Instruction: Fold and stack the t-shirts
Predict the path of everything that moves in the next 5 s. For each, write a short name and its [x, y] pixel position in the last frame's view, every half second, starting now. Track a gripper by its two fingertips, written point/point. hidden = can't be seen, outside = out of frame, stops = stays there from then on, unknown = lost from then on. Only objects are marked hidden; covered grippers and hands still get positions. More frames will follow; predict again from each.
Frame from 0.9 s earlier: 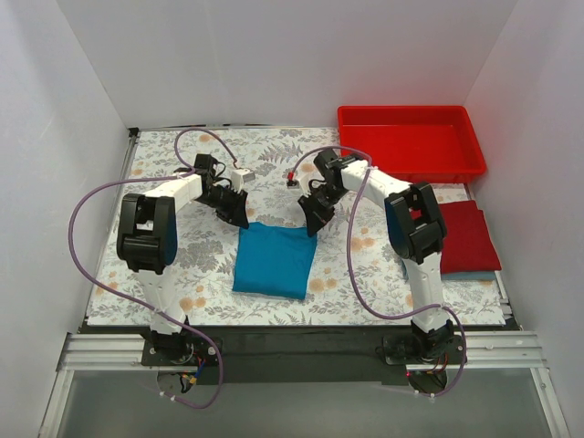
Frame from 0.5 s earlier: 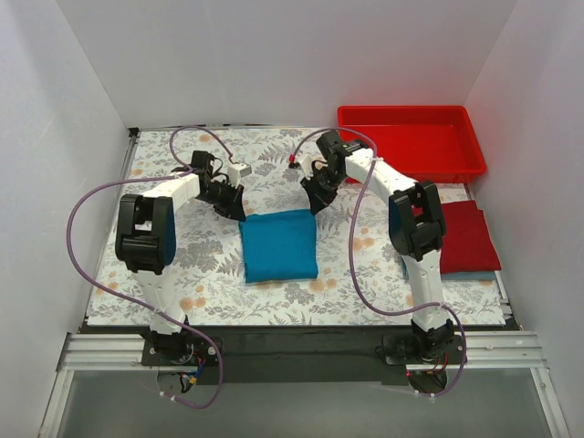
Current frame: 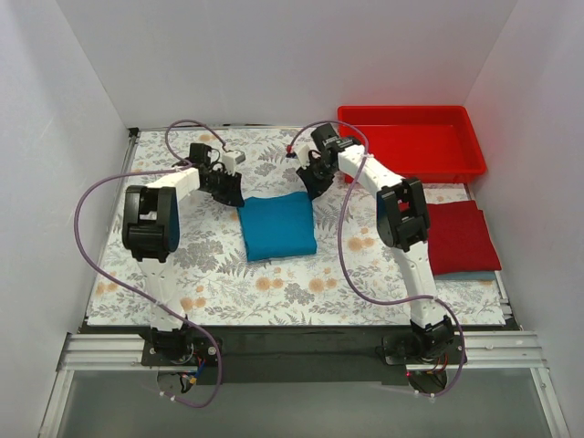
folded blue t-shirt: [277, 226] [277, 226] [278, 228] [278, 230] [274, 231] [273, 231] [273, 231] [273, 231] [276, 232] [280, 237] [295, 241]
robot's left gripper: [240, 203]/[244, 205] [253, 204]/[266, 206] [260, 258]/[272, 243] [255, 227]/[265, 219] [252, 227]/[261, 213] [238, 196]/[257, 200] [294, 243]/[299, 273] [302, 246]/[303, 260] [305, 253]/[306, 255] [310, 253]/[311, 255] [309, 244]/[312, 257]
robot's right gripper: [311, 198]/[313, 196] [293, 209]/[305, 199] [293, 253]/[304, 259] [290, 216]/[298, 216] [289, 216]/[299, 217] [307, 208]/[322, 199] [324, 228]/[344, 228] [322, 230]/[342, 233] [305, 237]/[322, 245] [292, 243]/[303, 253] [306, 246]/[306, 246]

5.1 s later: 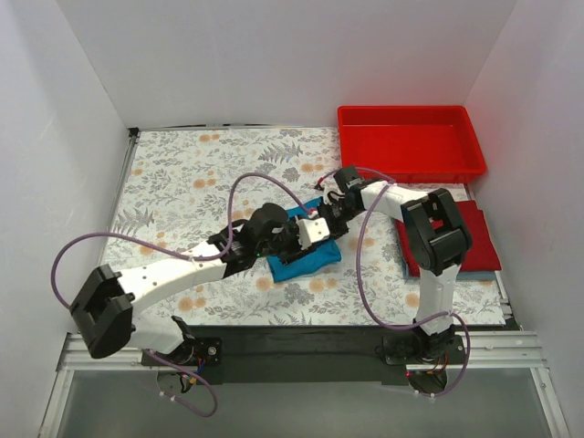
folded blue t-shirt: [300, 242] [355, 245] [383, 230] [406, 239] [416, 228] [417, 225] [424, 227] [436, 229] [438, 235] stops
robot's left gripper: [304, 238]/[309, 251] [283, 222]/[297, 251] [274, 222]/[288, 251] [271, 225]/[285, 254] [267, 225]/[281, 255] [267, 226]/[280, 256] [265, 230]/[278, 259] [266, 232]/[278, 263] [264, 231]/[278, 260] [240, 207]/[263, 216] [211, 202]/[232, 198]
robot's right gripper: [315, 245]/[315, 245] [376, 246]/[376, 246] [400, 232]/[400, 232] [419, 242]/[419, 242] [427, 231]/[427, 231] [429, 229]/[429, 229] [442, 230]/[442, 230] [458, 231]/[458, 231] [458, 242]/[472, 237] [461, 217]/[489, 205] [372, 205]/[392, 193]

